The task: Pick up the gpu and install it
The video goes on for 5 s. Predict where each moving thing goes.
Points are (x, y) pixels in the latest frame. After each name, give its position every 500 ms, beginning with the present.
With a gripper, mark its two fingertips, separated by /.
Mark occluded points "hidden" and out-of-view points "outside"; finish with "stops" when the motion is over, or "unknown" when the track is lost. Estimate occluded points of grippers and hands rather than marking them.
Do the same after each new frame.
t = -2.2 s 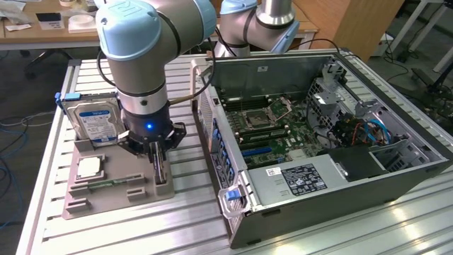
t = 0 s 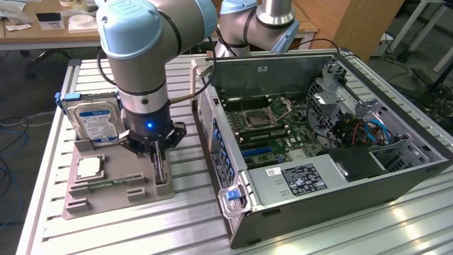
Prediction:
graphics card: (158, 154) (156, 147) (155, 140) (153, 134) (152, 127) (150, 118) (149, 110) (148, 105) (147, 102) (147, 98) (145, 90)
gripper: (162, 158)/(154, 159) (162, 154)/(153, 156) (160, 145)/(151, 147) (159, 139)/(150, 140) (158, 131)/(149, 133) (157, 124)/(147, 125) (156, 116)/(146, 117) (156, 114)/(145, 116) (155, 112)/(145, 113) (154, 104)/(143, 106) (151, 101)/(140, 102)

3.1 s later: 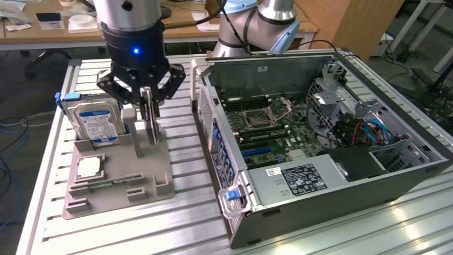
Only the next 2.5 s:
graphics card: (149, 108) (148, 105) (147, 101) (147, 97) (144, 89) (142, 81)
gripper: (156, 115)/(145, 116) (156, 114)/(145, 116) (155, 110)/(144, 111) (153, 104)/(142, 105) (151, 100)/(140, 101) (150, 91)/(138, 92)

